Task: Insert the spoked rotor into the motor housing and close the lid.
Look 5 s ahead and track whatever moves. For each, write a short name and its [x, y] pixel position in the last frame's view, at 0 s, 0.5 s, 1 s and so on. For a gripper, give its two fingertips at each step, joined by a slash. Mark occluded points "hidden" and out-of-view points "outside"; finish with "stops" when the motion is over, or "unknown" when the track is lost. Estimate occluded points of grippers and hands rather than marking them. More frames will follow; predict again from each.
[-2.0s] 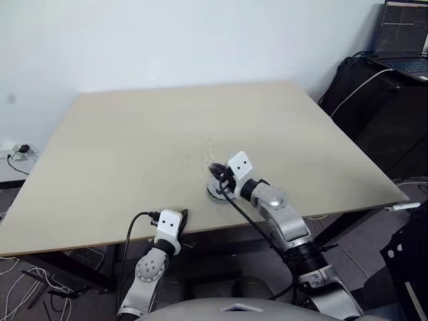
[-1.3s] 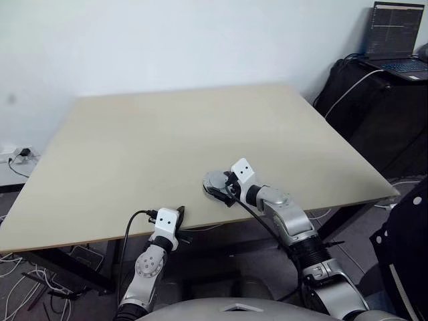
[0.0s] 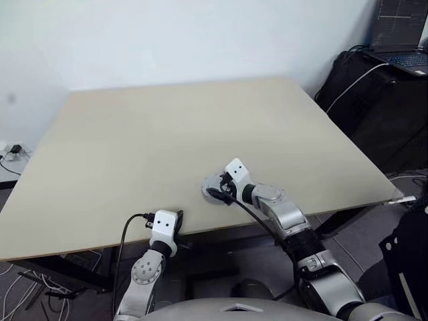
left gripper: [181, 211]/[183, 211] [182, 211]/[184, 211] [183, 210]/[185, 210] [187, 197]/[188, 197] [192, 175]/[193, 177] [207, 180]/[207, 182] [209, 182]/[209, 184] [211, 184]/[211, 186] stops
right gripper: [207, 190]/[223, 175] [205, 189]/[222, 175] [205, 189]/[221, 175] [206, 190]/[222, 175] [207, 191]/[223, 176] [206, 192]/[223, 177] [206, 192]/[223, 178] [208, 195]/[225, 181] [214, 193]/[226, 185] [220, 191]/[227, 188] [226, 188]/[228, 191]

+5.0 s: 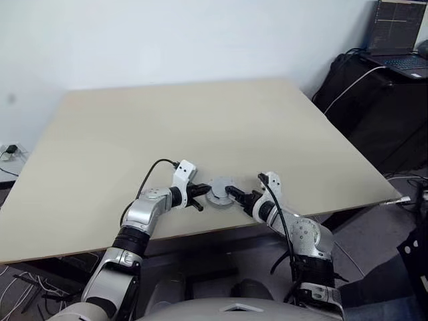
gray round motor housing with lid: [221, 191] [218, 192] [216, 191] [216, 192] [212, 190] [207, 187] [203, 179] [196, 178] [187, 186] [187, 189] [186, 191]
left gripper: [211, 186]/[211, 188] [208, 185]/[208, 187] [205, 185]/[205, 187] [205, 185]/[205, 187] [194, 193]/[194, 195] [183, 205]/[184, 207] [177, 201]/[178, 206] [177, 194]/[178, 201] [178, 186]/[179, 202] [182, 185]/[182, 203] [182, 185]/[181, 203]
right gripper: [226, 188]/[228, 191] [218, 188]/[222, 196] [218, 190]/[222, 198] [219, 192]/[223, 200] [218, 189]/[222, 199] [217, 184]/[221, 196] [215, 177]/[218, 190] [209, 176]/[212, 189] [201, 182]/[205, 196] [201, 185]/[205, 199] [202, 188]/[205, 198]

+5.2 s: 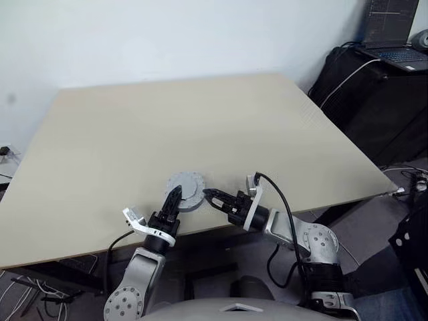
gray round motor housing with lid: [185, 191] [183, 190] [162, 165] [161, 156] [158, 162] [156, 168] stops
left gripper: [181, 185]/[180, 203] [179, 183]/[178, 199] [158, 158]/[159, 171] [157, 148]/[159, 161] [157, 150]/[158, 165] [155, 177]/[156, 181] [153, 183]/[155, 186] [151, 188]/[153, 189] [147, 191]/[149, 191] [141, 192]/[143, 192] [138, 192]/[140, 192]
right gripper: [203, 191]/[205, 197] [207, 189]/[212, 195] [214, 191]/[236, 180] [221, 189]/[243, 177] [223, 192]/[245, 181] [221, 196]/[243, 185] [228, 191]/[243, 184] [237, 186]/[243, 183] [245, 182]/[247, 181] [254, 180]/[257, 179] [257, 179]/[259, 178]

